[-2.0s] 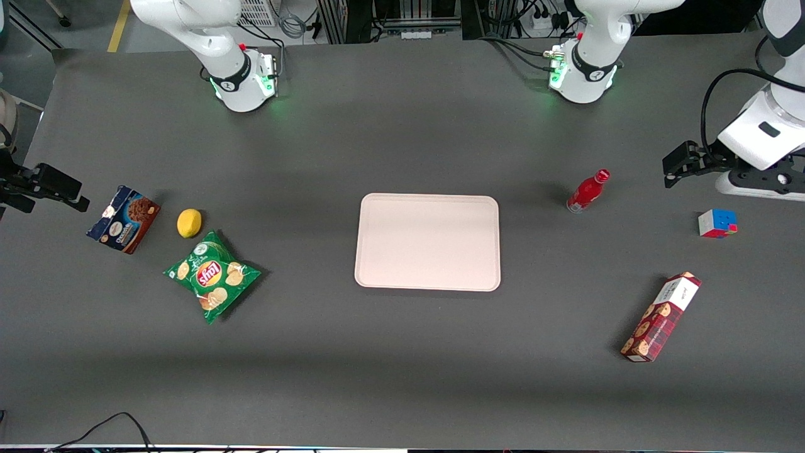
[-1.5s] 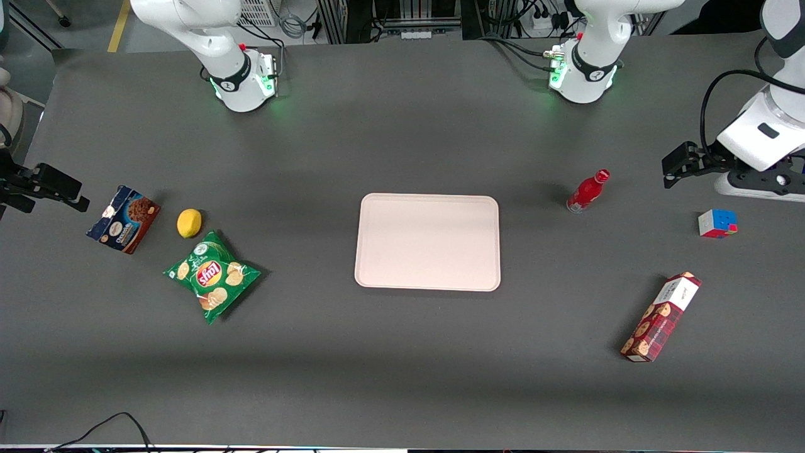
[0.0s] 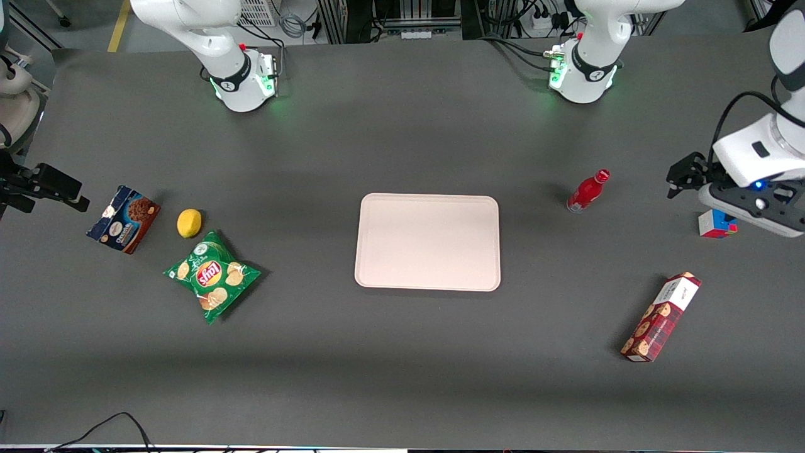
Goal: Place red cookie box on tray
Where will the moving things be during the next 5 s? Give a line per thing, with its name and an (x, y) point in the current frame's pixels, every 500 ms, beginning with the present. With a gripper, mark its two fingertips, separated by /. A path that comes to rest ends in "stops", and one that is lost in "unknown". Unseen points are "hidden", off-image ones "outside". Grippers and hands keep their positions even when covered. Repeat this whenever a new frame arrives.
red cookie box: (660, 317) (660, 317) (660, 317) (660, 317) (660, 317) (660, 317) (660, 317) (661, 317) (670, 316) (719, 296) (715, 268)
gripper: (672, 196)/(723, 217) (672, 214)/(718, 238) (664, 261)/(705, 283) (660, 300)/(699, 323) (658, 311)/(697, 333) (649, 311)/(686, 331) (644, 309)/(680, 328) (652, 316)/(666, 323) (658, 319)/(670, 326) (706, 297)/(722, 305) (722, 270)/(740, 278)

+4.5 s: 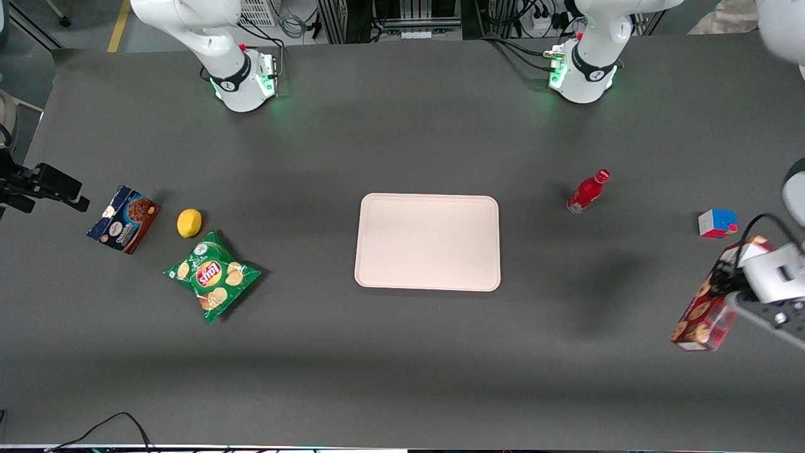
red cookie box: (722, 294) (708, 267) (602, 243) (526, 220) (488, 214) (483, 223) (477, 233) (476, 241) stops
gripper: (710, 294)/(726, 303) (716, 269)/(733, 276) (587, 247)/(603, 248) (507, 225)/(522, 223) (480, 218)/(493, 217) (478, 225)/(490, 224) (470, 232)/(481, 231) (470, 247)/(481, 246) (469, 247)/(481, 246) (464, 246)/(487, 244) (460, 246)/(493, 242)

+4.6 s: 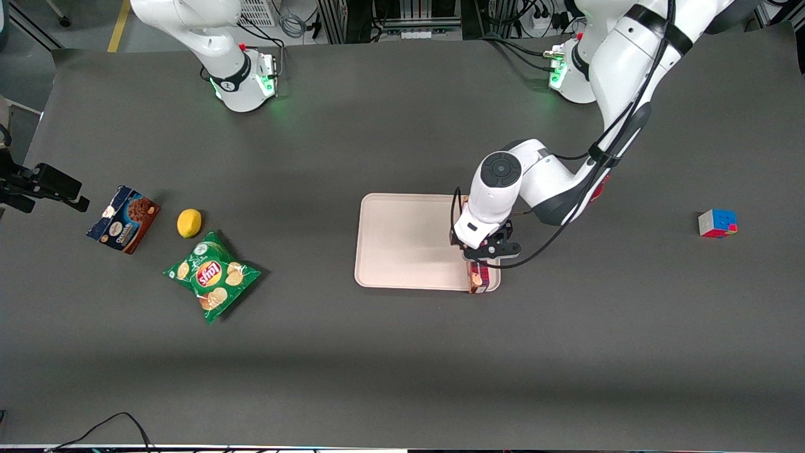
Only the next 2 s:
gripper: (462, 246)/(490, 243) (460, 246)/(493, 243) (467, 245)/(505, 240) (506, 208)/(553, 207) (636, 184)/(694, 189)

